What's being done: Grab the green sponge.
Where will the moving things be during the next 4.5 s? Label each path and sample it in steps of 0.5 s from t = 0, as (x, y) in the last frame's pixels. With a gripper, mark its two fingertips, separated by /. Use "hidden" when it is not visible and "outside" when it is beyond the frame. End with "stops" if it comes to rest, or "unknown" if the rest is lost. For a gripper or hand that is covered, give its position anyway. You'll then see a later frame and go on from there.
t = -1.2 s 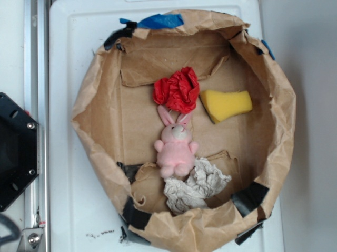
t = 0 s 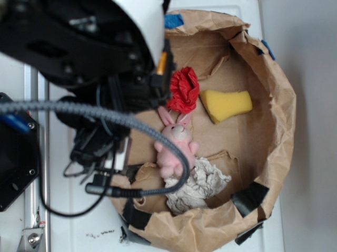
yellow-green sponge: (225, 105) (225, 105) (225, 105) hidden hidden (225, 105) (225, 105) hidden (224, 106) (218, 114)
robot's right gripper: (142, 84)/(127, 154) (146, 82)/(133, 152) (209, 90)/(207, 143) (222, 106)/(223, 156) (236, 101)/(238, 151) (235, 104)/(234, 150) (236, 103)/(234, 148) (240, 103)/(240, 138) (239, 109)/(238, 134) (228, 117)/(226, 142)

